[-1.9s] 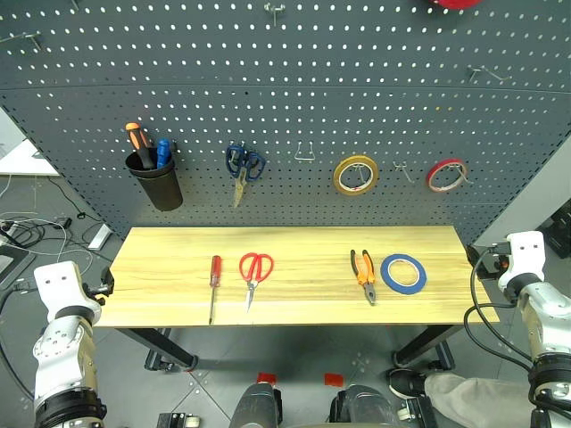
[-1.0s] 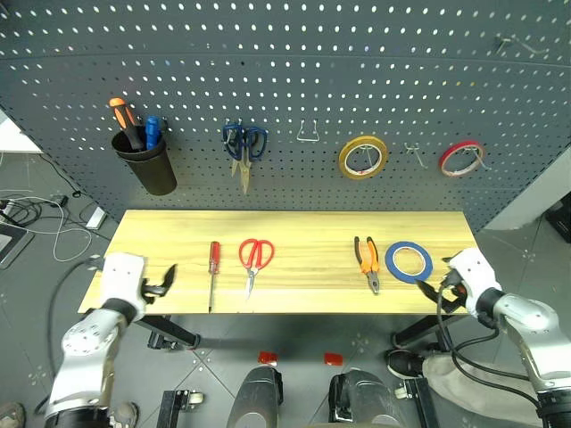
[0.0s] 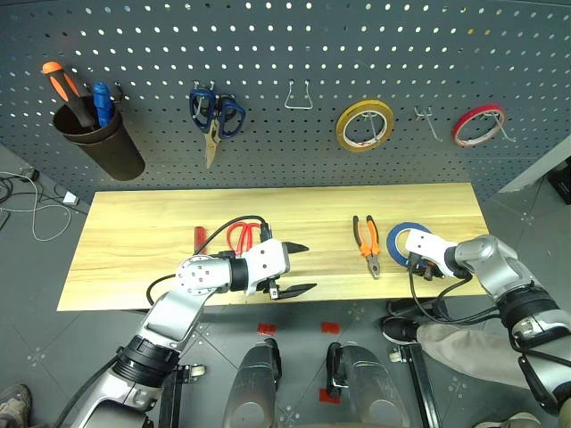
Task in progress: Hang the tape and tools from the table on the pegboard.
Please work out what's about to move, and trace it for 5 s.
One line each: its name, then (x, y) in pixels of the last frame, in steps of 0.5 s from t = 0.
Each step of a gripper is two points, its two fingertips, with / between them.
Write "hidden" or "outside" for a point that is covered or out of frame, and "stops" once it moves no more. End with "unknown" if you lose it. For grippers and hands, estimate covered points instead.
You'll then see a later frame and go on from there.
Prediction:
blue tape roll: (410, 244) (445, 217) (436, 133) (412, 140) (413, 133) (413, 132) (412, 133) (424, 137) stops
orange-handled pliers: (368, 245) (365, 243) (368, 244) (365, 243) (365, 243) (363, 243) (332, 218) (294, 67) (289, 34) (292, 37) (295, 44)
left gripper: (310, 248)/(317, 284) (316, 225)/(331, 259) (304, 192)/(326, 222) (285, 225)/(300, 256) (258, 248)/(266, 280) (254, 250)/(262, 283) (240, 244)/(257, 273) (217, 201)/(244, 221) (219, 187)/(248, 204) (227, 181)/(256, 199) (221, 189)/(254, 208)
right gripper: (404, 260)/(411, 251) (430, 241)/(438, 234) (413, 163)/(425, 155) (373, 196)/(413, 185) (351, 234)/(385, 225) (355, 241)/(373, 238) (325, 219)/(340, 215) (286, 75)/(303, 70) (280, 44)/(298, 40) (282, 50)/(300, 46) (283, 91)/(305, 82)

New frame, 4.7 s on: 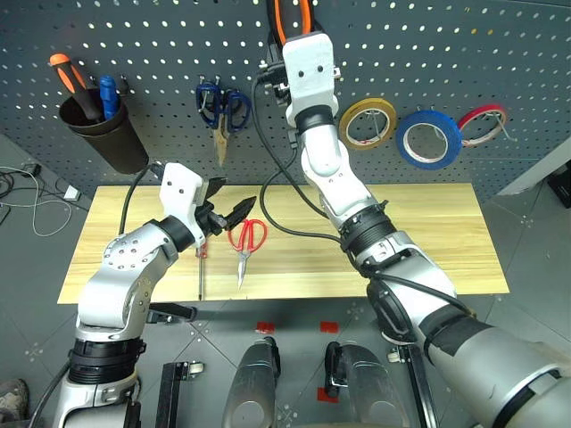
blue tape roll: (428, 139) (426, 138) (424, 138) (423, 138) (426, 139) (427, 139) (425, 138) (421, 137) (420, 137) stops
orange-handled pliers: (294, 34) (296, 50) (299, 67) (301, 80) (305, 81) (304, 81) (302, 81) (299, 81) (295, 81) (291, 81) (290, 80)
red-handled scissors: (245, 245) (245, 245) (245, 245) (245, 244) (246, 243) (236, 221) (207, 175) (205, 147) (204, 127) stops
left gripper: (227, 179)/(257, 196) (217, 195)/(253, 216) (206, 211)/(249, 236) (201, 228)/(246, 253) (219, 247)/(246, 255) (224, 237)/(233, 239) (196, 201)/(203, 202) (196, 182)/(214, 189) (197, 172)/(228, 185) (188, 203)/(227, 214) (180, 237)/(216, 241)
right gripper: (282, 48)/(303, 45) (284, 120)/(307, 108) (286, 191)/(310, 171) (287, 255)/(310, 226) (287, 288)/(301, 248) (301, 279)/(316, 238) (312, 243)/(335, 202) (309, 230)/(334, 190) (307, 217)/(333, 179) (289, 234)/(313, 195) (270, 265)/(289, 224)

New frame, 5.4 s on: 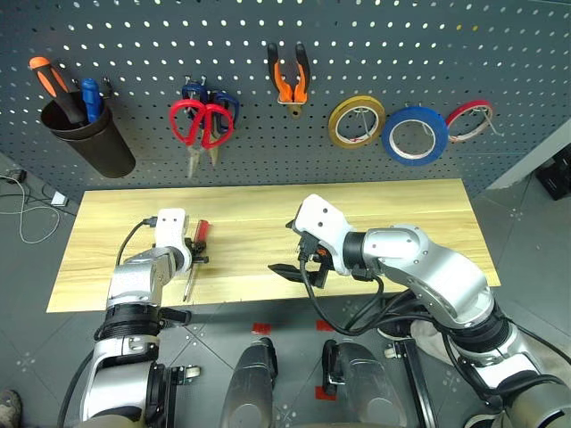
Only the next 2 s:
orange-handled pliers: (290, 80) (301, 86) (302, 90) stops
red-handled scissors: (200, 130) (218, 130) (222, 131) (218, 133) (211, 136)
red-handled screwdriver: (196, 253) (120, 201) (45, 40) (79, 87) (102, 117)
left gripper: (190, 245)/(200, 247) (114, 193)/(128, 193) (29, 13)/(48, 11) (12, 16)/(63, 14) (31, 17)/(102, 21)
right gripper: (268, 266)/(285, 226) (265, 226)/(296, 189) (260, 196)/(295, 162) (261, 190)/(298, 157) (266, 187)/(302, 155)

